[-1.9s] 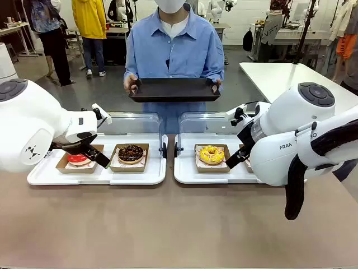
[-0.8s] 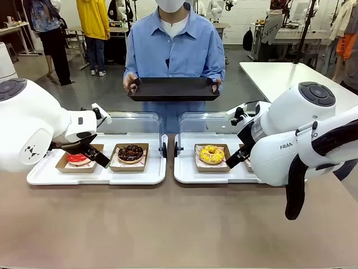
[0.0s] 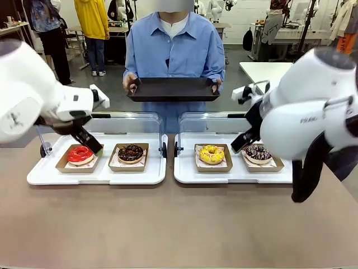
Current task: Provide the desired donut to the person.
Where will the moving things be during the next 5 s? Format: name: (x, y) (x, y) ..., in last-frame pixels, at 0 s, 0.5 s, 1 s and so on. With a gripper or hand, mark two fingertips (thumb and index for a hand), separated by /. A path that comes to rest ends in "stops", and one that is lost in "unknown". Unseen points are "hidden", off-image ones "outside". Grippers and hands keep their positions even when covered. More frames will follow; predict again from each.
black serving tray: (173, 90) (174, 90) (175, 90) (175, 89) (175, 89) (175, 88) (175, 88) (175, 88) (177, 87) (178, 84) (177, 80)
hand on the left: (135, 78)/(135, 86) (136, 78)/(135, 87) (136, 78)/(135, 86) (136, 78)/(136, 86) (136, 77)/(136, 85) (136, 77)/(136, 85) (136, 77)/(136, 85) (134, 78)/(136, 85) (133, 78)/(133, 85) (99, 78)/(98, 89) (76, 86)/(72, 102)
hand on the right: (218, 79)/(213, 87) (218, 80)/(213, 88) (218, 79)/(213, 87) (218, 78)/(213, 87) (218, 78)/(213, 86) (218, 78)/(213, 86) (218, 78)/(214, 86) (213, 77)/(214, 85) (213, 77)/(215, 85) (214, 76)/(217, 85) (214, 72)/(216, 81)
robot's left gripper: (99, 153)/(81, 138) (86, 112)/(64, 96) (78, 97)/(54, 80) (81, 100)/(57, 83) (66, 84)/(67, 82) (19, 78)/(39, 75) (7, 75)/(26, 73) outside/(20, 73) stops
robot's right gripper: (255, 139)/(234, 150) (270, 100)/(245, 112) (278, 88)/(250, 103) (278, 89)/(251, 103) (283, 94)/(275, 97) (308, 92)/(322, 93) (317, 87)/(338, 87) stops

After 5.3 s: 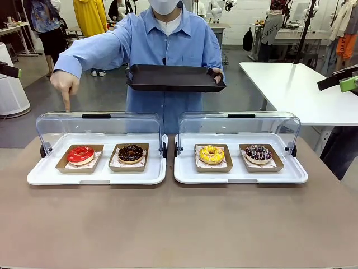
robot's left gripper: outside/(19, 74) outside/(19, 74) outside/(19, 74) outside/(20, 76) (22, 104)/(36, 86) (47, 148)/(60, 129) (48, 170)/(61, 151) (48, 169)/(61, 151) (49, 172)/(62, 154) (54, 175)/(66, 157) (58, 174)/(69, 157)

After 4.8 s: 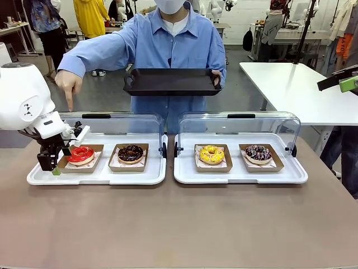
red donut in a cardboard box: (80, 158) (81, 158) (81, 159) (81, 159) (81, 159) (77, 159) (77, 158) (54, 142) (32, 126) (24, 114) (28, 105)
hand on the left: (76, 92)/(71, 112) (76, 92)/(71, 110) (75, 92)/(70, 110) (76, 92)/(71, 110) (76, 92)/(71, 110) (76, 91)/(71, 110) (76, 91)/(72, 109) (95, 84)/(93, 99) (114, 76)/(114, 90) (123, 75)/(122, 87) (126, 77)/(121, 88)
robot's left gripper: (57, 174)/(68, 156) (58, 176)/(69, 158) (55, 175)/(65, 158) (58, 173)/(64, 163) (59, 173)/(63, 166) (61, 173)/(61, 172) (60, 171)/(60, 170) (31, 167)/(31, 167) outside outside outside

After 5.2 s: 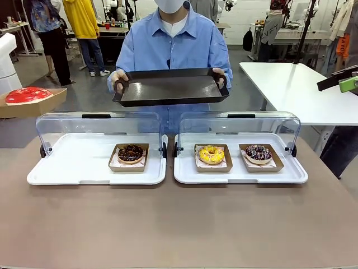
red donut in a cardboard box: (29, 102) (29, 103) (43, 99) (77, 89) (111, 80) (132, 86) (139, 90) (137, 92) (136, 94) stops
black serving tray: (171, 87) (166, 104) (165, 103) (165, 103) (164, 103) (165, 102) (164, 100) stops
hand on the left: (127, 78)/(121, 89) (121, 91)/(114, 100) (121, 90)/(113, 98) (121, 90)/(113, 98) (120, 90)/(113, 98) (119, 89)/(113, 97) (118, 88)/(112, 96) (117, 87)/(112, 95) stops
hand on the right: (213, 69)/(220, 82) (211, 87)/(219, 100) (212, 86)/(220, 98) (212, 86)/(220, 98) (212, 86)/(220, 99) (212, 85)/(220, 98) (211, 84)/(219, 97) stops
robot's left gripper: outside outside outside (9, 103)/(9, 103) (88, 88)/(88, 87) (124, 96)/(124, 96) (123, 94)/(124, 93) (123, 98)/(123, 97) (120, 101)/(125, 90) (119, 102)/(125, 90) (119, 100)/(126, 86)

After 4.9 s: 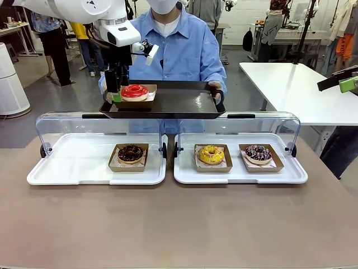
red donut in a cardboard box: (135, 96) (133, 96) (134, 94) (136, 90) (144, 84) (147, 88) (150, 88) (151, 86) (154, 85) stops
black serving tray: (162, 100) (161, 99) (162, 97) (164, 93) (168, 87) (170, 91) (173, 91) (174, 89) stops
hand on the left: (115, 87)/(110, 96) (113, 86)/(109, 96) (115, 84)/(111, 94) (120, 82)/(114, 90) (129, 77)/(125, 85) (133, 83)/(128, 89) (136, 83)/(132, 89) (136, 81)/(131, 87) (130, 74)/(127, 82) (121, 74)/(120, 87) (124, 87)/(121, 105)
hand on the right: (209, 83)/(217, 96) (207, 82)/(215, 95) (207, 80)/(215, 93) (208, 78)/(215, 89) (209, 75)/(214, 83) (210, 80)/(212, 89) (212, 80)/(214, 88) (213, 79)/(215, 87) stops
robot's left gripper: (119, 101)/(125, 86) (94, 104)/(109, 89) (17, 126)/(42, 106) (2, 131)/(28, 111) (5, 131)/(30, 110) (2, 104)/(22, 84) outside outside stops

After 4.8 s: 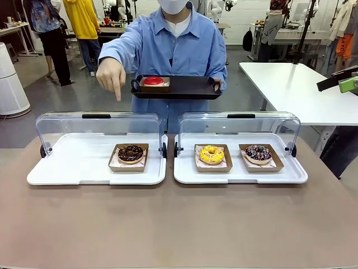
red donut in a cardboard box: (154, 84) (153, 84) (147, 85) (144, 86) (145, 86) (148, 87) (151, 87) stops
black serving tray: (176, 87) (175, 87) (171, 88) (168, 89) (169, 90) (171, 90) (174, 90) stops
hand on the left: (123, 83)/(119, 101) (127, 92)/(124, 111) (124, 95)/(123, 114) (122, 94)/(122, 114) (123, 94)/(123, 114) (125, 94)/(125, 113) stops
hand on the right: (215, 79)/(216, 86) (213, 78)/(215, 86) (209, 79)/(210, 87) (206, 79)/(207, 87) (207, 80)/(208, 88) (210, 80)/(212, 88) (214, 80)/(215, 89) stops
robot's left gripper: outside outside outside outside/(1, 87) (39, 126)/(61, 104) (82, 156)/(98, 136) (97, 169)/(108, 150) (99, 169)/(109, 150) (99, 169)/(109, 150) (103, 172)/(112, 154) (113, 173)/(120, 157)

